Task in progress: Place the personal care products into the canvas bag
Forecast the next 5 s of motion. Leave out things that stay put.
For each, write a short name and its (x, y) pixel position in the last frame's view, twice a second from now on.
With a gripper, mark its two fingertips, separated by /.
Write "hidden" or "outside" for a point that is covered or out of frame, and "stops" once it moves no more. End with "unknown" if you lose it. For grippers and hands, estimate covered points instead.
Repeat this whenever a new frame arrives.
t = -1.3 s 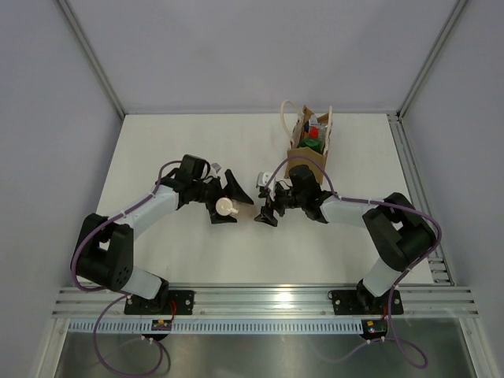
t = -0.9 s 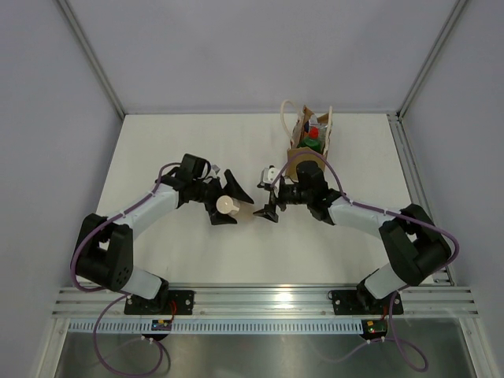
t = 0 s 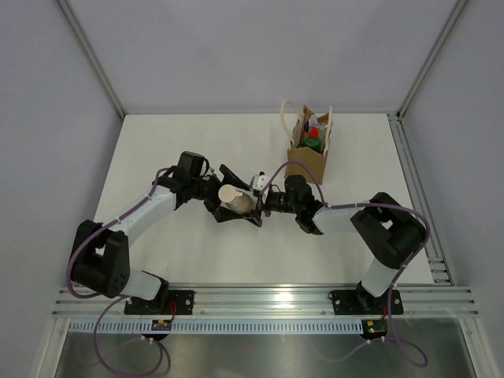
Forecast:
beige pump bottle: (238, 200) (239, 195) (244, 195) (254, 194) (263, 187) (267, 144) (309, 82) (308, 89) (308, 95) (318, 95) (325, 95)
robot's left gripper: (243, 215)/(254, 190) (247, 213)/(255, 186) (249, 214)/(257, 186) (239, 210)/(247, 183) (216, 202)/(229, 180) (215, 210)/(229, 190) (217, 211)/(230, 191) (217, 214)/(230, 194) stops
robot's right gripper: (238, 214)/(245, 190) (233, 206)/(238, 187) (236, 209)/(241, 189) (244, 214)/(248, 194) (255, 204)/(260, 187) (253, 166)/(258, 150) (296, 96)/(307, 83) (297, 96)/(308, 91) (298, 101)/(308, 97) (319, 98)/(329, 91) (316, 107)/(326, 99)

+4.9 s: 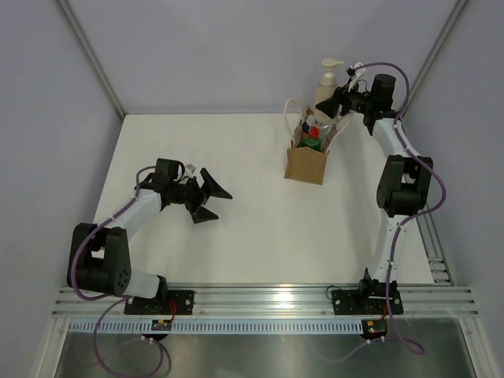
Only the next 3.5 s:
beige pump bottle: (326, 94) (321, 101) (318, 104) (316, 110) (312, 125) (307, 130) stops
dark blue and orange bottle with white cap: (308, 128) (303, 130) (301, 131) (298, 136) (294, 139) stops
robot's left gripper: (218, 216)/(231, 197) (218, 216)/(231, 197) (218, 216)/(231, 197) (218, 216)/(231, 197) (218, 217)/(231, 198) (218, 217)/(231, 198) (209, 210)/(226, 198) (187, 191)/(209, 187)
robot's right gripper: (316, 107)/(326, 99) (313, 115)/(319, 105) (310, 119)/(316, 109) (309, 123)/(318, 115) (309, 126)/(319, 117) (309, 119)/(322, 106) (335, 98)/(356, 90) (394, 140)/(424, 145)

